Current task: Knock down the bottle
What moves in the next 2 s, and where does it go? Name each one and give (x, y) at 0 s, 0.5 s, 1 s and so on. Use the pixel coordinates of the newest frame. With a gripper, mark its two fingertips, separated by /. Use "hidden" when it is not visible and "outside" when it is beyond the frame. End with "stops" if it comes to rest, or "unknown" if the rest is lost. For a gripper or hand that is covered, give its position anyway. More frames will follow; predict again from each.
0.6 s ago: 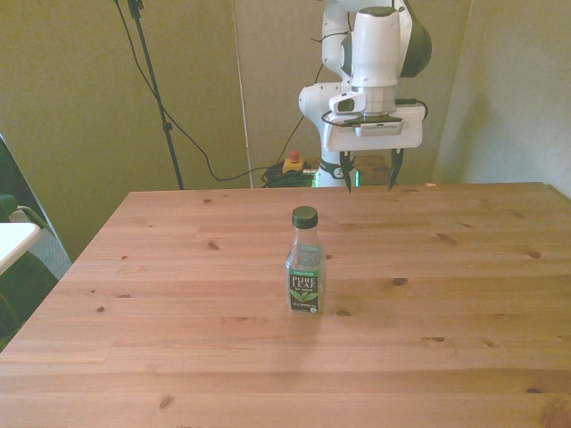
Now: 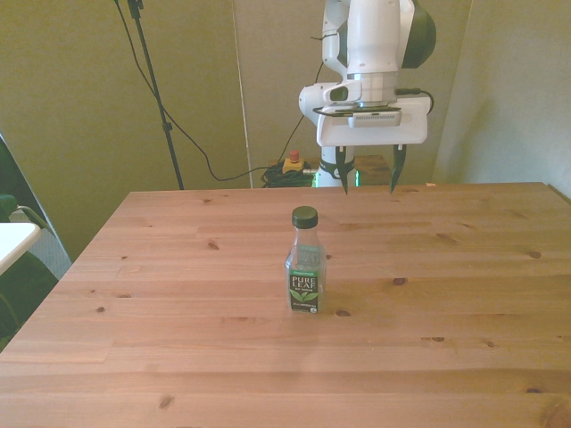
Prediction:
robot gripper: (347, 195)/(391, 193) (318, 207)/(366, 210) (300, 222)/(337, 227) (297, 225)/(318, 228) (303, 223)/(311, 224)

